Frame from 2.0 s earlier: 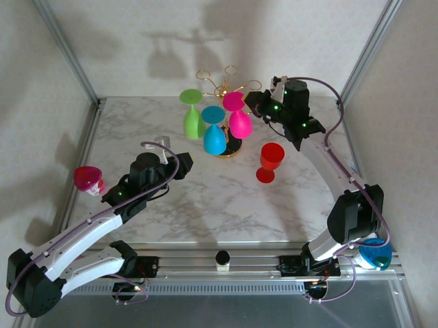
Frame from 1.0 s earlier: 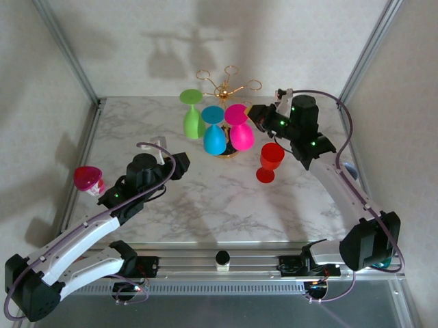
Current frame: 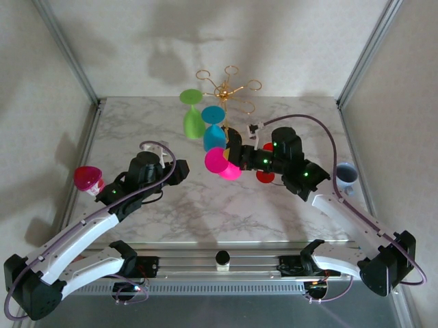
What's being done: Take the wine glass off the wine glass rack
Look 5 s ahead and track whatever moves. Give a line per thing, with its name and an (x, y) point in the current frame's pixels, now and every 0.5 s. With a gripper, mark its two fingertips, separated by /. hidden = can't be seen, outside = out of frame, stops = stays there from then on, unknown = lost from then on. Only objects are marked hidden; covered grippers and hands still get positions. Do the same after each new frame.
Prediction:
pink wine glass: (223, 164) (215, 183) (217, 184) (218, 182) (219, 180) (218, 178) (219, 177) (221, 176) (223, 176) (224, 184) (224, 184)
robot's left gripper: (176, 165)/(186, 163) (174, 176)/(185, 173) (174, 181)/(186, 178) (179, 188)/(190, 184) (184, 198)/(195, 193) (187, 197)/(197, 192) (191, 196)/(199, 192) (195, 194)/(198, 192) stops
robot's right gripper: (224, 154)/(224, 154) (211, 180)/(211, 180) (206, 195)/(206, 195) (202, 200)/(203, 200) (201, 202)/(201, 202) (198, 201)/(198, 201) (197, 200)/(197, 200) (196, 200)/(197, 199) (197, 201)/(197, 201) (197, 201)/(200, 197) (200, 198)/(203, 195)

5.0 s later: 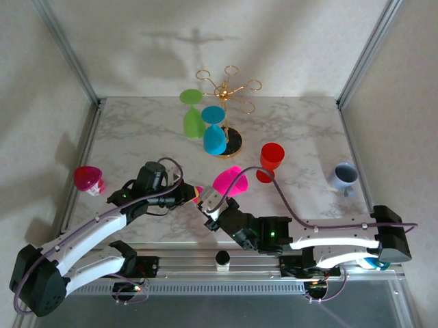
pink wine glass: (224, 184) (223, 182) (221, 177) (222, 175) (222, 176) (222, 176) (227, 172) (233, 175) (240, 173) (245, 169) (246, 169)
robot's left gripper: (197, 193)/(197, 193) (198, 192)/(198, 192) (201, 187)/(202, 187) (203, 185)/(203, 185) (203, 185)/(203, 185) (203, 185)/(203, 185) (196, 185)/(198, 183) (183, 179)/(187, 177) (177, 183)/(182, 181) stops
robot's right gripper: (200, 198)/(203, 195) (205, 179)/(215, 173) (220, 173)/(235, 167) (215, 177)/(225, 173) (220, 174)/(220, 174) (220, 174)/(220, 174) (224, 172)/(224, 172) (226, 177)/(226, 177) (230, 175)/(230, 175) (237, 169)/(237, 169) (237, 170)/(237, 169)

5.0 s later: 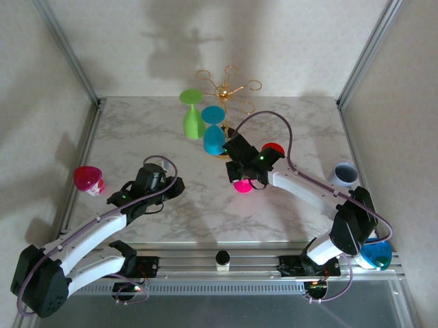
robot's left gripper: (177, 184)/(182, 183) (177, 184)/(182, 182) (177, 184)/(182, 182) (177, 184)/(182, 182) (178, 178)/(183, 176) (180, 162)/(186, 160) (182, 155)/(187, 154) stops
robot's right gripper: (237, 170)/(237, 170) (235, 171)/(239, 170) (234, 171)/(242, 169) (234, 170)/(245, 167) (240, 163)/(252, 161) (231, 158)/(243, 158) (225, 134)/(234, 137) (223, 117)/(230, 122) (219, 115)/(225, 119) (219, 115)/(222, 118) (220, 115)/(222, 116)

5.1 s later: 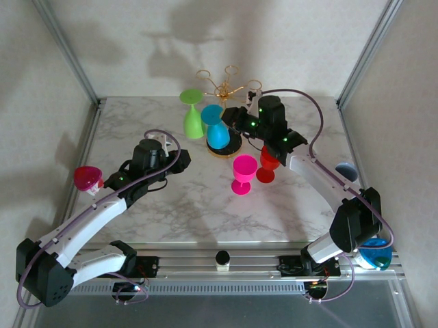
blue wine glass: (216, 127) (215, 123) (215, 120) (216, 118) (217, 116) stops
robot's right gripper: (221, 115)/(222, 116) (221, 115)/(221, 115) (222, 107)/(222, 107) (223, 107)/(223, 107) (226, 105)/(226, 105) (225, 101)/(225, 101) stops

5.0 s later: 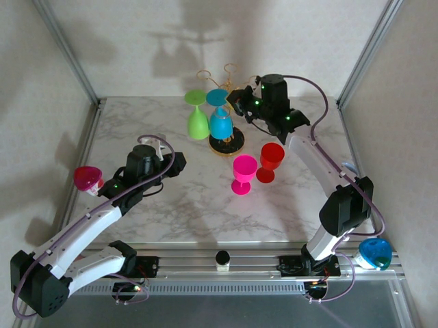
blue wine glass: (220, 115) (220, 117) (220, 118) (220, 120) (222, 124) (220, 124) (220, 128) (209, 139) (201, 161) (197, 173) (198, 174)
robot's left gripper: (177, 157)/(183, 155) (177, 157)/(183, 155) (176, 157)/(182, 156) (175, 157)/(181, 155) (174, 157)/(180, 155) (174, 157)/(180, 155) (172, 156)/(178, 155) (167, 162)/(174, 160) (156, 174)/(166, 170) (154, 181)/(164, 176) (158, 185)/(169, 181)
robot's right gripper: (227, 99)/(227, 99) (225, 100)/(225, 100) (223, 103)/(223, 103) (222, 104)/(222, 104) (223, 107)/(224, 107) (222, 108)/(222, 109) (221, 113)/(221, 113) (209, 127)/(210, 128) (198, 156)/(198, 156) (191, 180)/(191, 180) (188, 194)/(188, 194)

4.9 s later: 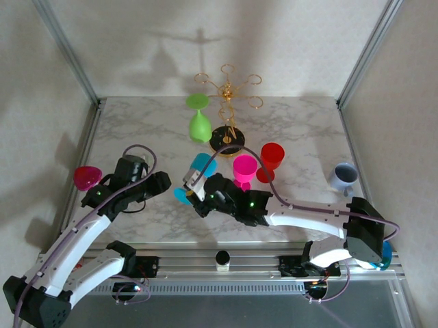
blue wine glass: (197, 175) (199, 172) (198, 169) (198, 167) (199, 168) (203, 174) (207, 179) (206, 176) (204, 173) (203, 169) (201, 166)
robot's left gripper: (157, 184)/(167, 180) (163, 189)/(174, 184) (168, 194)/(178, 189) (173, 193)/(181, 188) (177, 190)/(181, 188) (181, 189)/(182, 188) (180, 191)/(181, 190) (180, 189)/(181, 189) (181, 188)/(182, 188) (183, 185)/(183, 185) (183, 183)/(184, 183)
robot's right gripper: (188, 193)/(188, 193) (186, 197)/(186, 197) (184, 196)/(184, 196) (183, 195)/(183, 194) (183, 195)/(183, 195) (184, 196)/(184, 196) (181, 196)/(185, 192) (181, 188)/(185, 184) (197, 174)/(202, 170) (205, 164)/(218, 159) (197, 163)/(211, 158)

